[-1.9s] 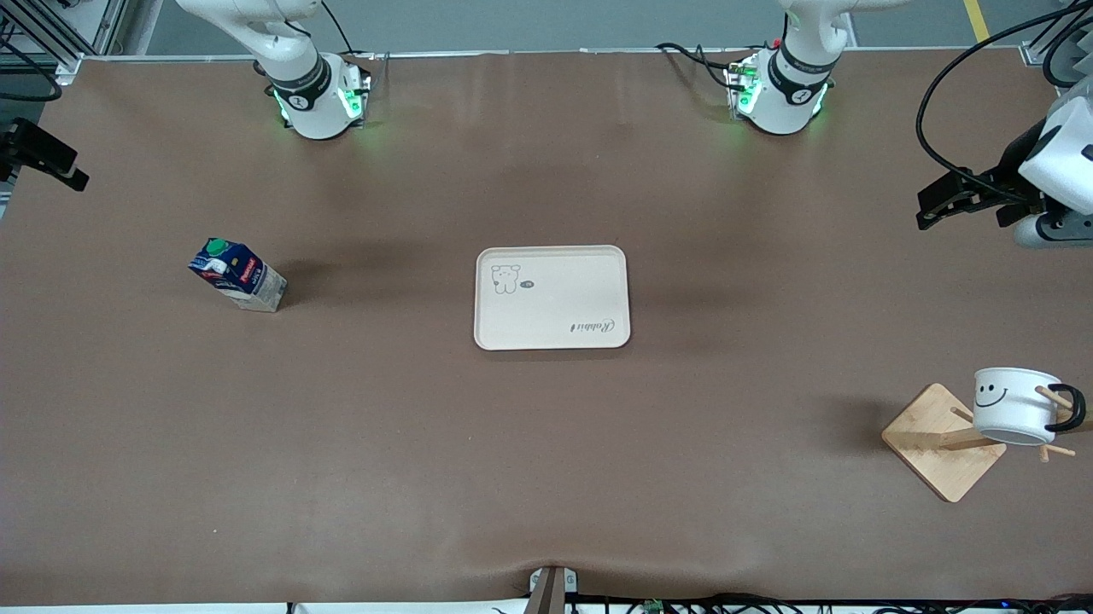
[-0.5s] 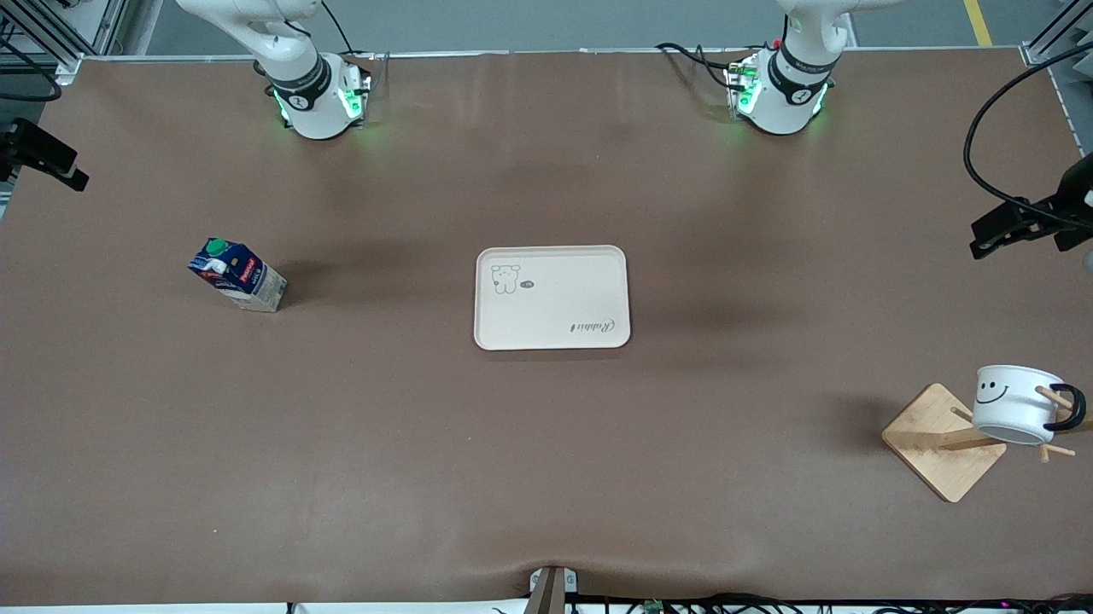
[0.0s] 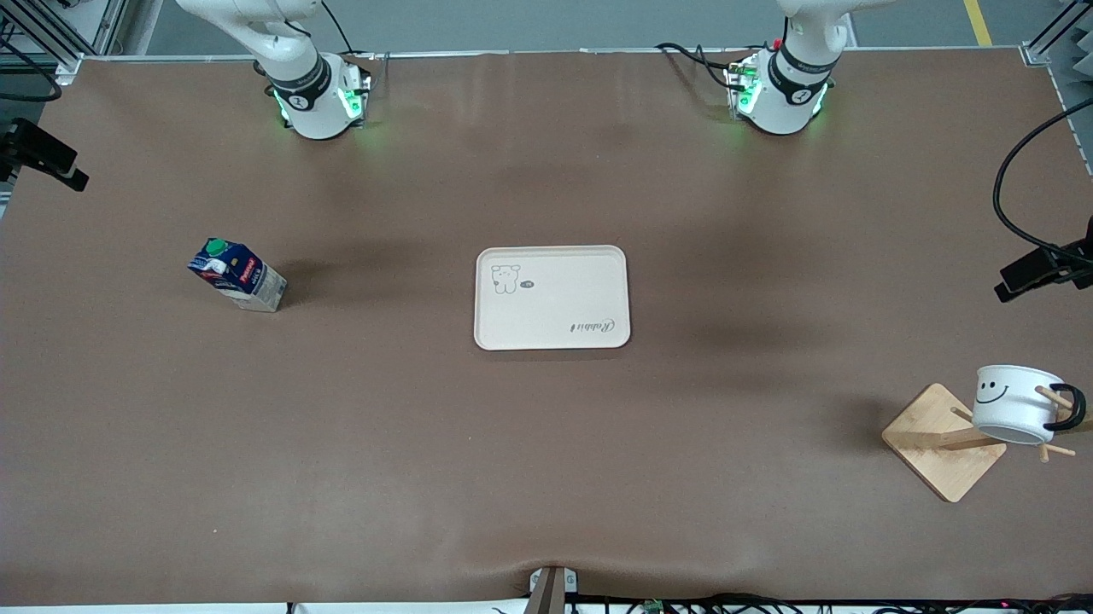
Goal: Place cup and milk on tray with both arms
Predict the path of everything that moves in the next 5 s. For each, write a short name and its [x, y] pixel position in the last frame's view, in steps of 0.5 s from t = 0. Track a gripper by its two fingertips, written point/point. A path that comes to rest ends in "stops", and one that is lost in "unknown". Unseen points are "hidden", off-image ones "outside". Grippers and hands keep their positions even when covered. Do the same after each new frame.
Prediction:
robot's left gripper: [1002, 295]/[1072, 283] [982, 334]/[1040, 320] [958, 351]/[1007, 336] [973, 365]/[1020, 348] [984, 383]/[1030, 365] [983, 390]/[1026, 373] [982, 391]/[1014, 379] [978, 389]/[1001, 381] [979, 386]/[992, 382] [978, 385]/[983, 384] [971, 377]/[976, 376]
robot's right gripper: [11, 175]/[82, 185] [22, 186]/[92, 195] [22, 187]/[92, 196] [24, 188]/[93, 196] [43, 207]/[110, 215] [40, 219]/[108, 227] [45, 222]/[112, 230] [46, 222]/[113, 230] [48, 223]/[116, 230] [51, 235]/[118, 242] [50, 252]/[115, 260]

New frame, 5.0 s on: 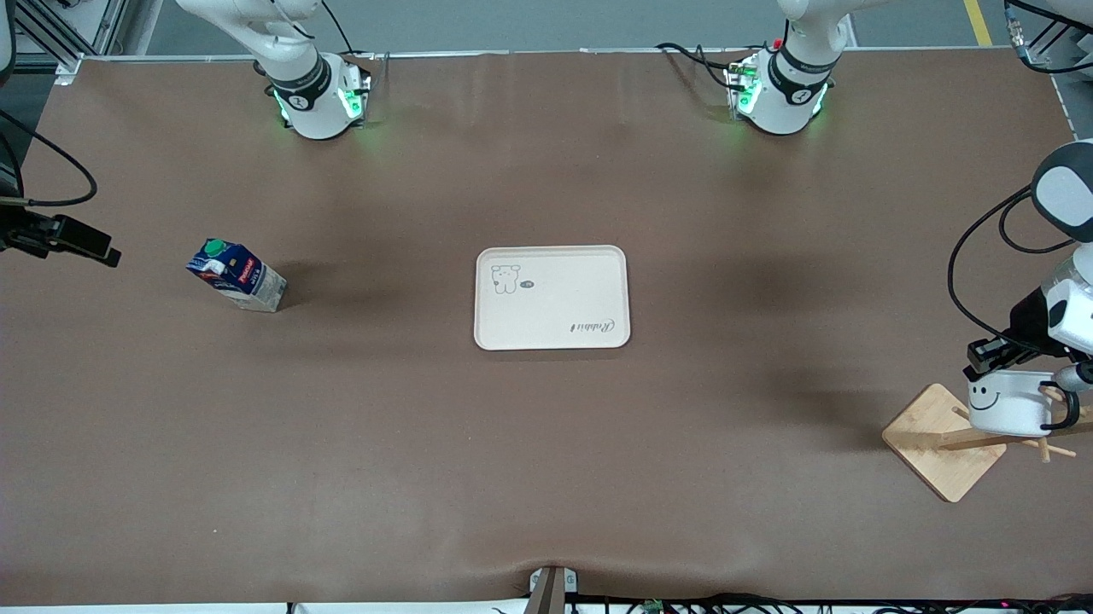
white smiley mug: [1013, 403] [996, 387] [939, 370] [835, 343] [740, 322] [674, 294] [634, 275] [605, 261] [596, 261] [605, 268] [605, 269]
blue and white milk carton: [241, 276] [241, 276] [241, 276] [241, 276] [241, 276] [241, 276] [241, 276] [245, 270] [210, 252] [236, 266] [356, 269]
robot's left gripper: [971, 377]/[976, 376] [955, 359]/[960, 358] [902, 338]/[907, 338] [801, 316]/[806, 315] [712, 298]/[716, 296] [649, 282]/[653, 279] [609, 270]/[613, 267] [582, 264]/[585, 260] [574, 267]/[577, 264] [582, 274]/[585, 271] [583, 281]/[591, 270]
robot's right gripper: [50, 252]/[115, 260] [50, 252]/[114, 260] [81, 247]/[146, 252] [93, 238]/[154, 244] [117, 251]/[170, 261] [161, 258]/[208, 268] [189, 262]/[233, 271] [207, 247]/[236, 253] [164, 228]/[193, 232] [190, 240]/[218, 241] [303, 239]/[329, 238]

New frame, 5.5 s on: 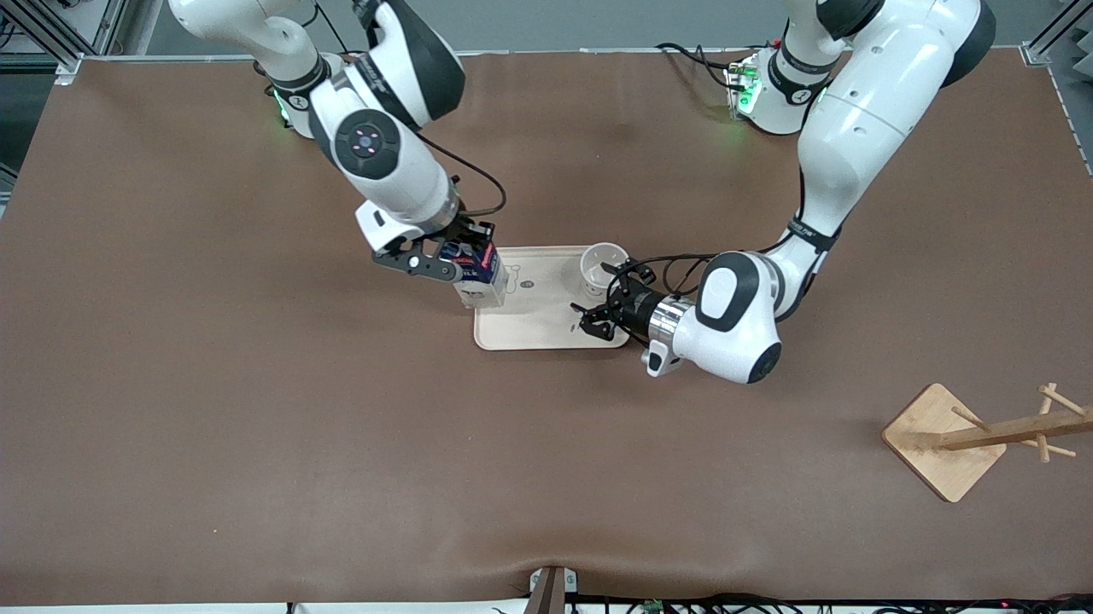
blue and white milk carton: [476, 273] [490, 269] stops
robot's left gripper: [573, 303]/[600, 267] [631, 329]/[663, 291] [728, 361]/[762, 324] [800, 373]/[845, 341] [886, 365]/[939, 336] [914, 331]/[978, 308] [945, 277]/[1021, 263] [951, 221]/[1024, 208] [942, 204]/[1014, 191] [926, 195]/[998, 184] [920, 195]/[992, 185]
robot's right gripper: [453, 239]/[478, 244] [477, 236]/[499, 245] [477, 234]/[508, 247] [452, 219]/[500, 241] [317, 225]/[373, 250] [82, 249]/[149, 258] [84, 224]/[148, 230] [48, 216]/[118, 222] [48, 215]/[117, 221] [47, 225]/[115, 231] [39, 239]/[108, 246]

